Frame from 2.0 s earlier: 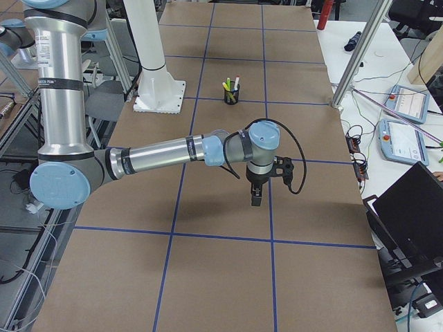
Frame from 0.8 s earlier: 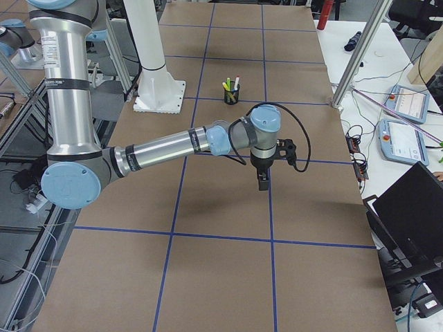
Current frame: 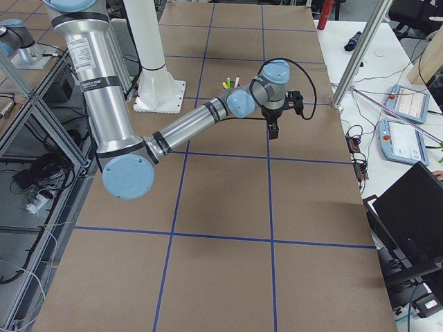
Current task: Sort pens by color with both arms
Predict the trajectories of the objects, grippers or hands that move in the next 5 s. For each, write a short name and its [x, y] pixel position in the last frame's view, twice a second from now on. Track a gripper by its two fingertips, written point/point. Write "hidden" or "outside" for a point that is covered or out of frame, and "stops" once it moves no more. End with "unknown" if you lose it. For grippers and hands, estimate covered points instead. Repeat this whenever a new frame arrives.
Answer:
robot's left gripper: outside outside [264, 3]/[264, 7] [262, 12]/[263, 16] stops
robot's right gripper: [268, 119]/[271, 137] [260, 96]/[261, 113] [252, 86]/[249, 101] [245, 82]/[239, 95] [244, 80]/[240, 91] [243, 82]/[239, 91] [239, 85]/[236, 93] [238, 87]/[236, 93] stops

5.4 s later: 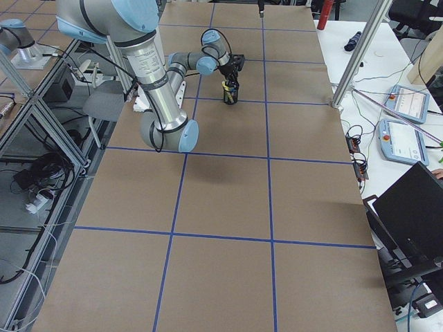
blue marker: [232, 92] [233, 90] [239, 86] [250, 83] [265, 83] [282, 87] [299, 93] [315, 101] [306, 108] [295, 116] [286, 124]
robot's right gripper: [238, 87]/[237, 89] [241, 82]/[241, 85] [246, 78]/[245, 81] [257, 77]/[257, 80] [272, 75]/[271, 77] [286, 74]/[286, 77] [303, 81]/[303, 83] [318, 89]/[319, 91] [320, 96]/[320, 98] [310, 98]/[311, 100] [301, 94]/[302, 100]

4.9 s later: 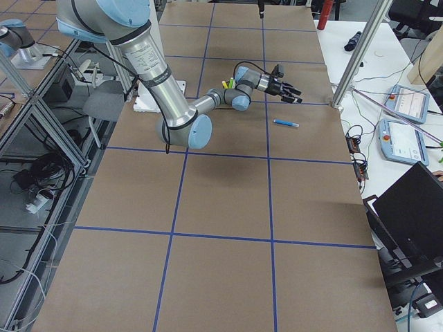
robot's left gripper: [261, 15]/[262, 18] [261, 15]/[262, 18] [261, 15]/[262, 18] [261, 14]/[262, 18] [261, 14]/[262, 17] [260, 21]/[261, 24] [257, 37]/[258, 41] [247, 53]/[248, 59] [242, 63]/[242, 69] [238, 71]/[238, 74] [238, 73]/[238, 76]
robot's right gripper: [302, 95]/[302, 101] [296, 82]/[298, 92] [284, 77]/[286, 90] [262, 77]/[263, 89] [247, 80]/[247, 92] [250, 76]/[250, 88] [262, 84]/[265, 96] [269, 98]/[276, 109] [272, 109]/[280, 121] stops

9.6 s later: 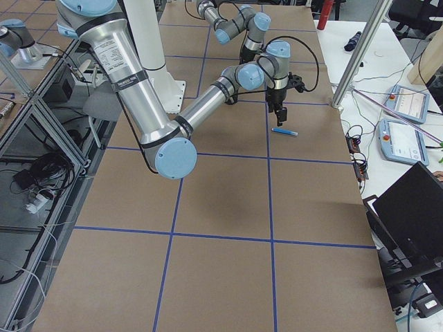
white marker with red cap: hidden hidden hidden hidden hidden [232, 65] [242, 59] [255, 64] [271, 80] [287, 96] [291, 104]
robot's left gripper: [237, 77]/[237, 80] [236, 77]/[236, 80] [236, 78]/[236, 80] [235, 76]/[235, 78] [231, 69]/[231, 70] [234, 59]/[234, 60] [243, 48]/[242, 48] [257, 48]/[257, 49] [271, 66]/[271, 66] [283, 85]/[283, 86] [287, 98]/[287, 99]

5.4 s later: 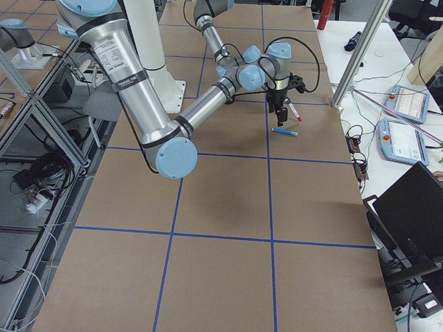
white marker with red cap: [293, 111] [293, 113] [292, 115] [290, 118] [287, 121] stops
robot's left gripper: [289, 102]/[289, 103] [290, 104]/[290, 106] [289, 105]/[289, 107] [287, 102]/[289, 108] [286, 100]/[287, 107] [281, 92]/[282, 100] [265, 78]/[264, 87] [251, 71]/[249, 79] [244, 65]/[242, 72] [247, 51]/[245, 56] [251, 41]/[247, 46]
robot's right gripper: [272, 113]/[280, 125] [271, 113]/[280, 125] [272, 113]/[280, 125] [272, 113]/[280, 125] [272, 113]/[280, 125] [272, 113]/[280, 126] [272, 113]/[280, 126] [272, 113]/[280, 126] [272, 111]/[279, 124] [269, 94]/[272, 108] [261, 77]/[260, 92]

